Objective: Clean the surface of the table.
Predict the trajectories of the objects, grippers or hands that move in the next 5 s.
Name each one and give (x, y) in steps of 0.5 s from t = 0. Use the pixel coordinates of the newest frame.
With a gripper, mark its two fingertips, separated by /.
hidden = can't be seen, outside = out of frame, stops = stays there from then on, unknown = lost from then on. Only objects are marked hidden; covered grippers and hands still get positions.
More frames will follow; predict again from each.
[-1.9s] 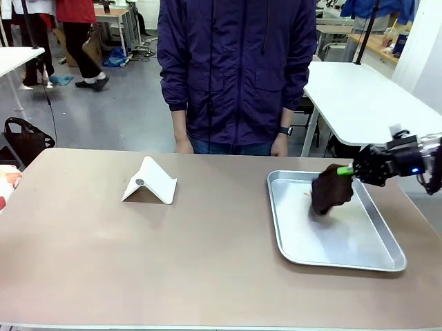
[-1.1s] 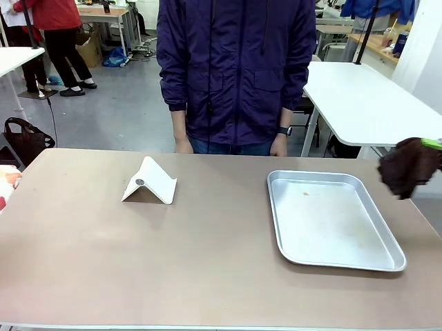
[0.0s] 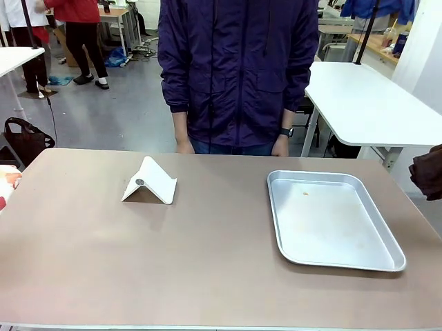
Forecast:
dark brown cloth: (438, 172) (431, 172) (369, 171) (339, 182) (327, 196) (318, 195) (312, 191) (315, 190) (326, 196) (338, 203) (359, 217)
robot's right gripper: outside (441, 152)/outside (368, 151)/(368, 149) (345, 166)/(344, 165) (326, 188)/(325, 186) (311, 187)/(309, 186) (301, 187)/(299, 186) (306, 187)/(305, 185) (325, 188)/(323, 187) (331, 197)/(330, 195) (354, 216)/(352, 215)

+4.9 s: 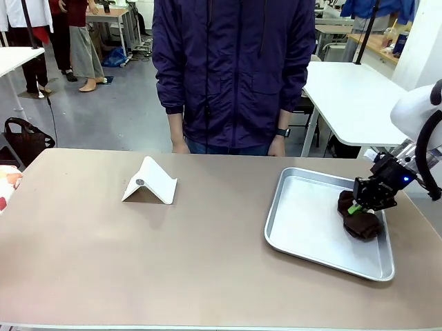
dark brown cloth: (359, 217) (359, 220) (365, 207) (419, 199) (423, 200) (427, 200) (421, 198) (413, 195) (358, 189) (279, 178) (237, 185)
pink lint roller with black handle: (3, 185) (3, 185) (3, 185) (3, 185) (3, 185) (3, 185) (5, 184) (7, 182) (36, 166) (104, 146) (146, 145)
robot's left gripper: outside outside outside outside outside outside outside outside outside (83, 132)/(79, 139) (130, 134)/(126, 140)
robot's right gripper: (352, 214)/(350, 213) (351, 216)/(349, 215) (382, 185)/(383, 183) outside outside outside outside outside (369, 168)/(370, 165) (281, 146)/(281, 143) (234, 171)/(234, 169)

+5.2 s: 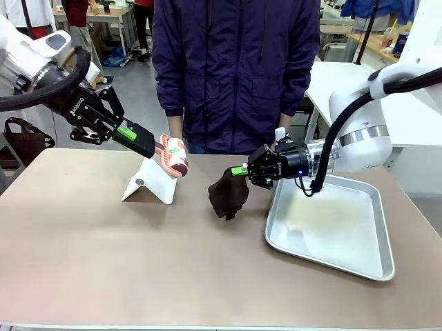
dark brown cloth: (229, 192) (230, 193) (230, 200) (231, 203) (231, 203) (231, 203) (231, 204) (232, 207) stops
pink lint roller with black handle: (152, 148) (151, 143) (154, 154) (157, 160) (159, 165) (159, 169) (159, 172) (155, 172) stops
robot's left gripper: (134, 138)/(129, 144) (133, 135)/(128, 140) (138, 145)/(132, 149) (143, 147)/(137, 151) (148, 152)/(142, 155) (149, 158)/(143, 160) (154, 157)/(138, 162) (153, 152)/(132, 159) (144, 143)/(113, 154) (112, 133)/(83, 151) (52, 158)/(39, 181)
robot's right gripper: (233, 174)/(233, 171) (233, 175)/(233, 172) (232, 184)/(231, 182) (236, 187)/(235, 185) (236, 187)/(235, 185) (236, 188)/(235, 186) (239, 193)/(233, 180) (242, 197)/(234, 179) (249, 195)/(230, 176) (267, 188)/(243, 171) (292, 192)/(284, 165)

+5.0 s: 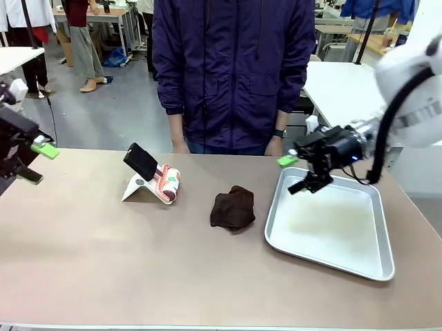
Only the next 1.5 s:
robot's left gripper: (52, 158)/(39, 181) (23, 145)/(34, 174) (20, 134)/(39, 162) (21, 136)/(38, 164)
robot's right gripper: (292, 192)/(284, 165) (341, 191)/(361, 156) (349, 178)/(376, 144) (349, 180)/(375, 146)

